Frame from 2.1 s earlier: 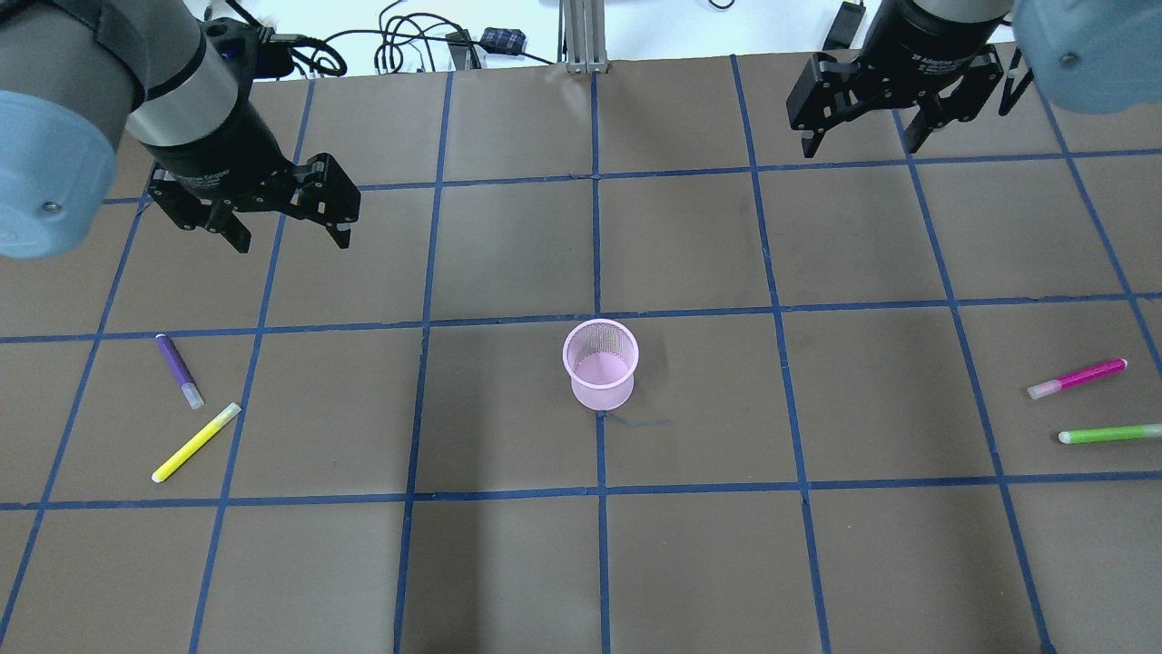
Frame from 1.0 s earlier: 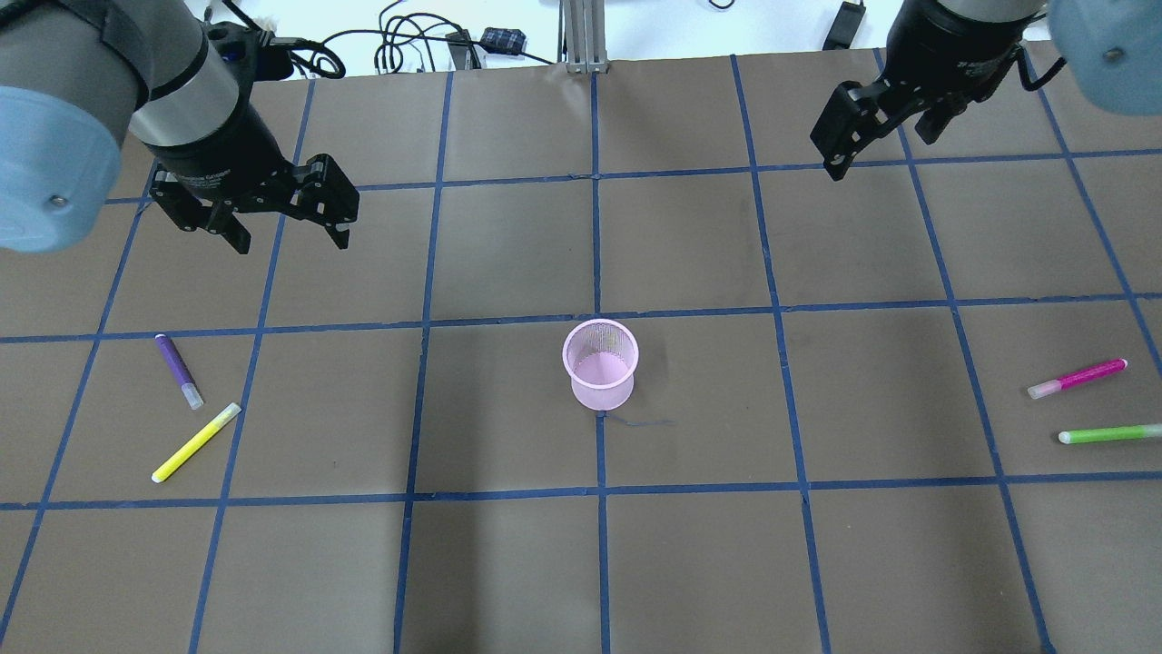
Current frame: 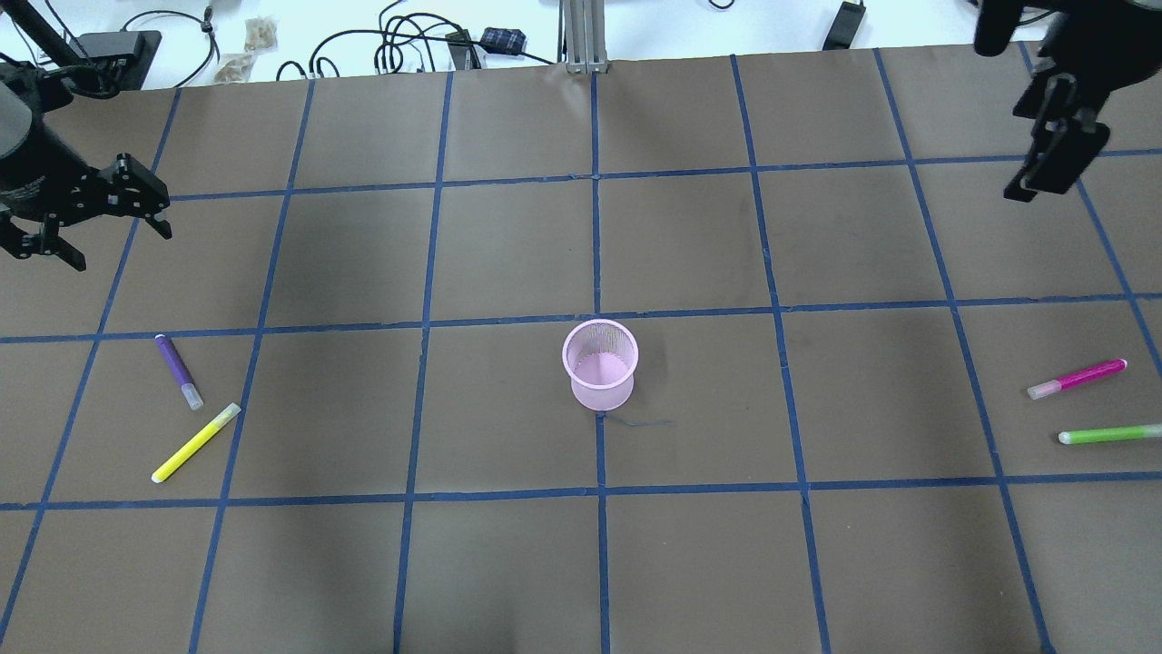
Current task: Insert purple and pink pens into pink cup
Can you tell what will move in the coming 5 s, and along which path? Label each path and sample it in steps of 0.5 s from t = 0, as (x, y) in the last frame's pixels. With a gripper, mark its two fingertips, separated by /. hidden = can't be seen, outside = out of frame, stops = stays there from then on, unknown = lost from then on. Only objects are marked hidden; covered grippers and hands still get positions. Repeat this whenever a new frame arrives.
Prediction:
purple pen: (178, 371) (178, 371) (178, 371) (178, 371) (177, 371) (172, 371) (152, 348) (138, 303) (166, 241) (226, 204) (265, 182)
pink pen: (1077, 378) (1077, 378) (1077, 378) (1077, 378) (1077, 378) (1077, 378) (1077, 378) (1076, 376) (1077, 356) (1082, 323) (1017, 255)
robot's left gripper: (88, 264)/(168, 235) (68, 298)/(138, 268) (101, 330)/(164, 301) (129, 351)/(185, 324) (149, 355)/(186, 337) (163, 349)/(174, 344) (133, 317)/(145, 311) (106, 252)/(119, 247) (152, 202)/(165, 197) (206, 167)/(220, 162) (241, 150)/(255, 144)
robot's right gripper: (1017, 193)/(1029, 116) outside/(1158, 170) outside outside outside/(1147, 309) (1154, 385)/(1115, 330) (1141, 385)/(1107, 339) (1131, 377)/(1109, 345) (1119, 359)/(1112, 348) (1132, 319)/(1125, 308) (1070, 249)/(1063, 236)

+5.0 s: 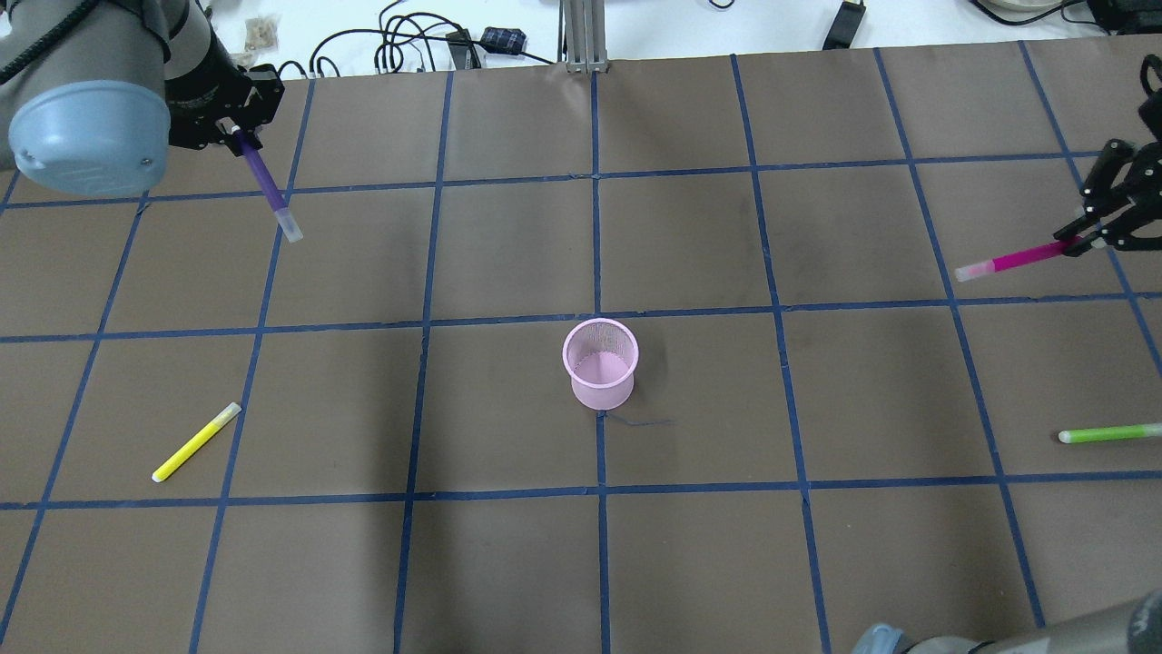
purple pen: (263, 182) (294, 190) (302, 194) (305, 193) (305, 193) (305, 193) (321, 193) (401, 197) (473, 240) (538, 287) hidden
pink pen: (1028, 258) (871, 218) (720, 225) (658, 265) (624, 322) (614, 354) (610, 356) (610, 354) (610, 354) (610, 354) hidden
robot's left gripper: (239, 150)/(254, 144) (270, 160)/(284, 153) (276, 164)/(290, 158) (278, 163)/(292, 156) (279, 163)/(292, 157) (278, 163)/(292, 156) (287, 165)/(300, 159) (373, 166)/(385, 158) (455, 212)/(467, 204) (508, 256)/(520, 249) (537, 266)/(548, 258)
robot's right gripper: (1078, 253)/(1071, 241) (923, 212)/(919, 199) (750, 218)/(750, 205) (689, 260)/(690, 248) (663, 309)/(664, 296) (652, 341)/(651, 327) (655, 349)/(654, 299) (737, 283)/(747, 208) (838, 238)/(875, 167) (835, 211)/(919, 176) (830, 194)/(930, 193)

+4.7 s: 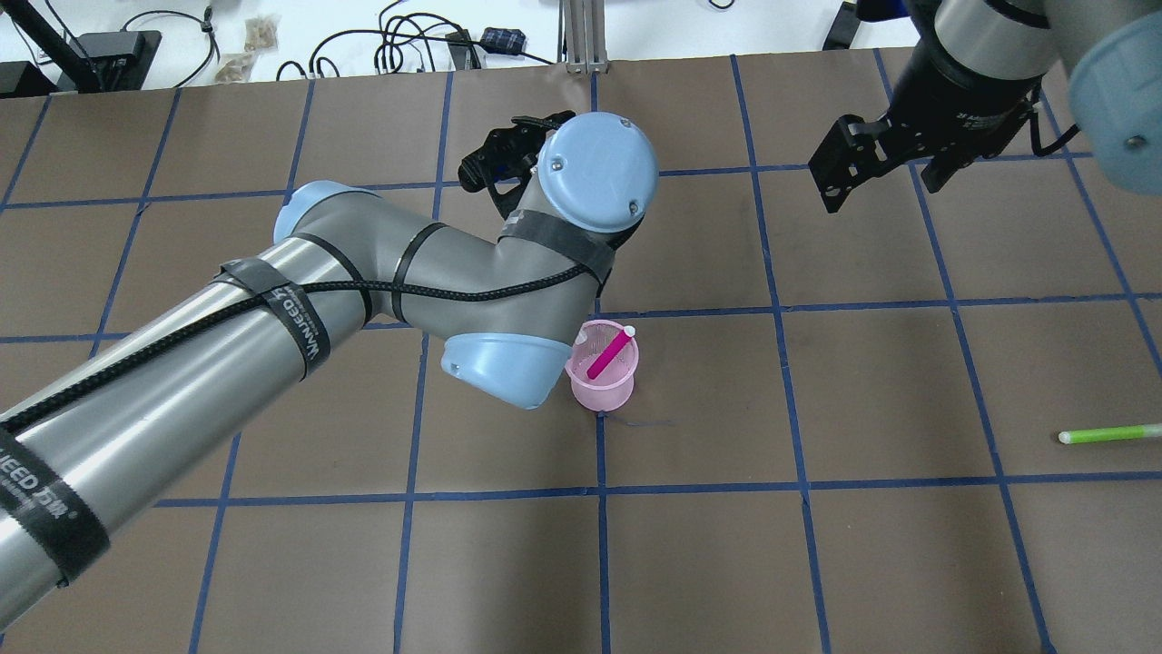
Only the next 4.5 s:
purple pen: (563, 305) hidden hidden hidden hidden (594, 352) stops
robot's left gripper: (521, 264)/(532, 256) (546, 272)/(557, 264) (552, 289)/(562, 281) (547, 299)/(581, 275) (539, 303)/(597, 261) (517, 273)/(583, 240) (435, 216)/(512, 199) (311, 209)/(394, 198) (248, 240)/(337, 235) (234, 249)/(326, 248)

